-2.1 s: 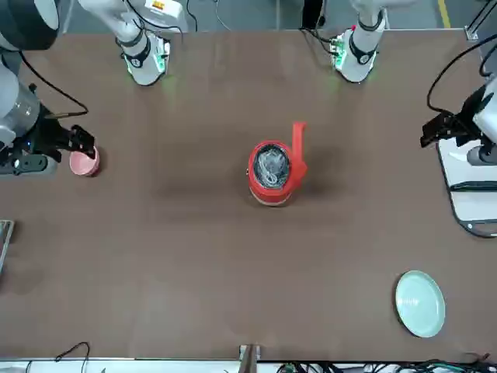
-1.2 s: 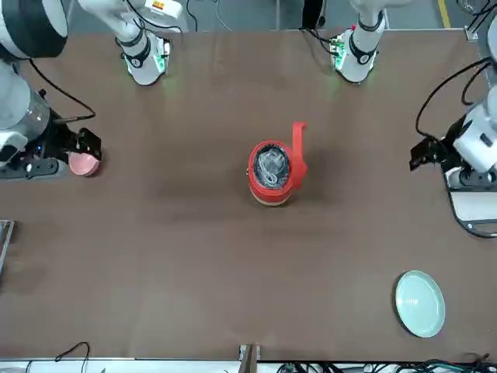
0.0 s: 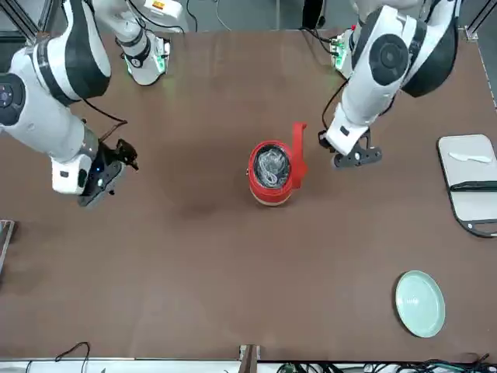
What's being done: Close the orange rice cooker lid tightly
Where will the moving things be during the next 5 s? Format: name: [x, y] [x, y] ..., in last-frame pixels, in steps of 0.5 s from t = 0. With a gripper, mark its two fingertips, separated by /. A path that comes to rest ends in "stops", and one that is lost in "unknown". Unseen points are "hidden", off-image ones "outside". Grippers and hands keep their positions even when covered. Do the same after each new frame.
orange rice cooker lid: [298, 149] [293, 151] [280, 156] [277, 159] [274, 162] stops
left gripper: [113, 193]/[137, 168] [132, 207]/[145, 173] [149, 212]/[154, 177] [168, 207]/[170, 174] [187, 202]/[187, 171] [205, 196]/[204, 169] [223, 190]/[223, 166] [230, 184]/[230, 161] [235, 182]/[236, 159] [238, 184]/[240, 161] [238, 187]/[240, 164]
right gripper: [323, 145]/[321, 135] [302, 147]/[298, 137] [280, 152]/[276, 143] [273, 157]/[269, 148] [267, 162]/[262, 153] [269, 167]/[266, 158] [285, 174]/[285, 164] [346, 176]/[345, 164] [391, 175]/[391, 163] [410, 172]/[410, 160] [407, 173]/[408, 161]

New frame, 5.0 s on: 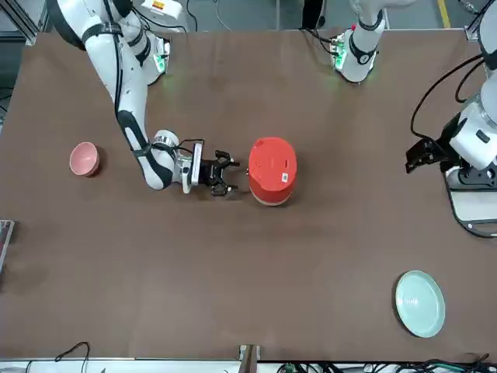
left gripper: [238, 187]/[240, 164] [239, 188]/[242, 165] [241, 189]/[244, 166] [243, 188]/[245, 166] [245, 186]/[247, 164] [246, 184]/[248, 163] [247, 182]/[248, 165] [248, 179]/[248, 168] [247, 182]/[248, 167] [245, 186]/[247, 166] [234, 197]/[237, 173]

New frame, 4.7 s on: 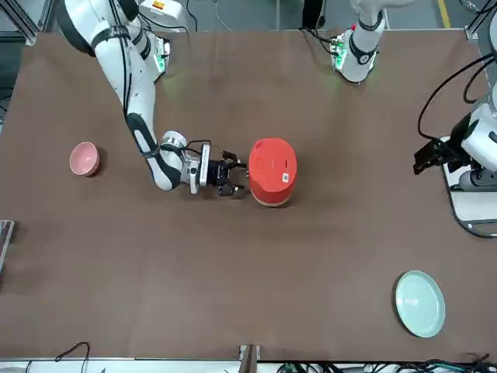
left gripper: [245, 187]/[247, 166] [227, 203]/[230, 178] [209, 218]/[212, 191] [182, 239]/[188, 208] [147, 260]/[159, 230] [128, 261]/[141, 245] [125, 249]/[129, 247] [121, 238]/[122, 231] [100, 211]/[100, 203] [83, 187]/[82, 175] [74, 165]/[73, 151]

